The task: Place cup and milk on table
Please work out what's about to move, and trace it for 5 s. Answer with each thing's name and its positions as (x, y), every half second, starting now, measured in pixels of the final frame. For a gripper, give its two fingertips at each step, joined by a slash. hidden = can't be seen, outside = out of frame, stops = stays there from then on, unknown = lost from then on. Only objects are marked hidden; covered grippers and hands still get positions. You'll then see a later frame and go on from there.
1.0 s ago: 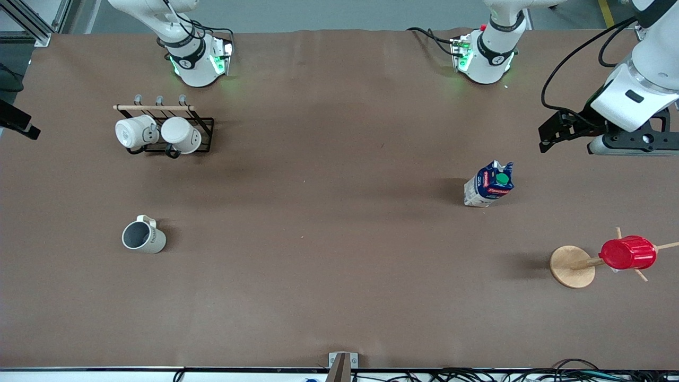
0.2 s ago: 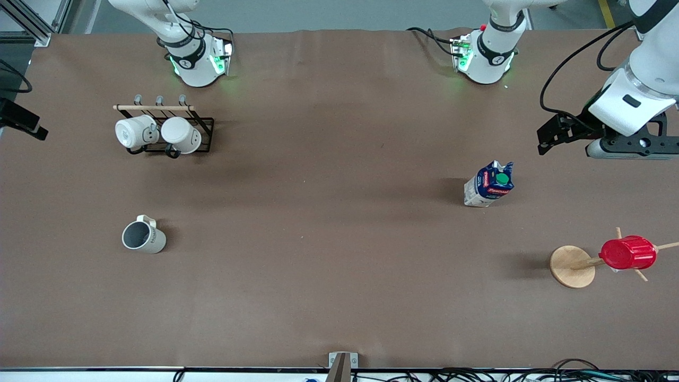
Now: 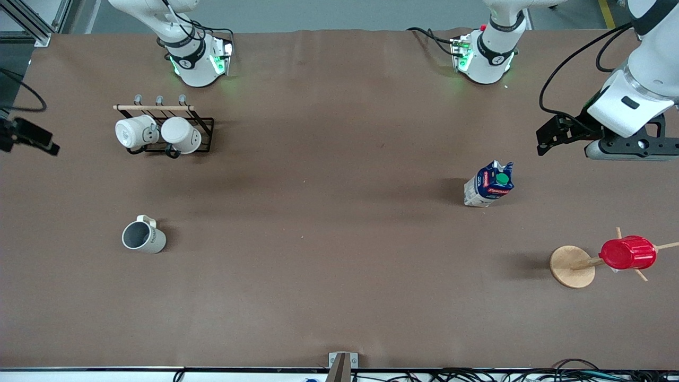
grey mug: (143, 236) (143, 236) (143, 236) (143, 236) (145, 235) (164, 232) (265, 217) (331, 206) (338, 201) (345, 197) (347, 195)
blue and white milk carton: (488, 185) (488, 185) (488, 185) (488, 185) (488, 185) (488, 185) (487, 186) (471, 199) (435, 199) (399, 199) (386, 197)
robot's left gripper: (541, 152)/(585, 153) (538, 158)/(581, 159) (516, 182)/(553, 183) (497, 182)/(530, 183) (492, 178)/(523, 180) (488, 177)/(517, 180) (493, 181)/(507, 182) (475, 193)/(489, 195) (409, 199)/(424, 200) (395, 195)/(409, 195) (383, 191)/(397, 191)
robot's right gripper: (17, 149)/(59, 152) (72, 219)/(107, 220) (104, 239)/(135, 237) (112, 239)/(140, 237) (128, 238)/(133, 238) (150, 234)/(151, 234) (256, 214)/(258, 214) (322, 200)/(324, 200) (335, 190)/(336, 190) (329, 191)/(341, 194) (291, 191)/(320, 202)

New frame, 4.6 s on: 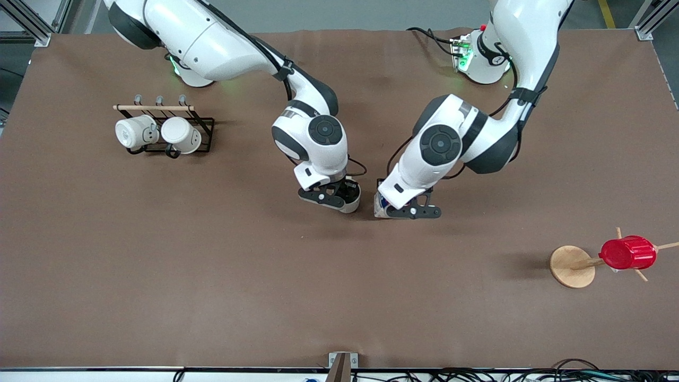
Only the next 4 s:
robot's left gripper: (391, 192)/(405, 193) (382, 190)/(396, 191) (376, 189)/(401, 191) (416, 196)/(452, 195) (489, 174)/(529, 174) (519, 158)/(562, 161) (560, 137)/(605, 140) (546, 136)/(590, 138) (552, 138)/(597, 139)
robot's right gripper: (326, 191)/(343, 196) (271, 192)/(302, 204) (170, 192)/(206, 207) (49, 165)/(92, 178) outside/(41, 144) (6, 138)/(49, 144) stops

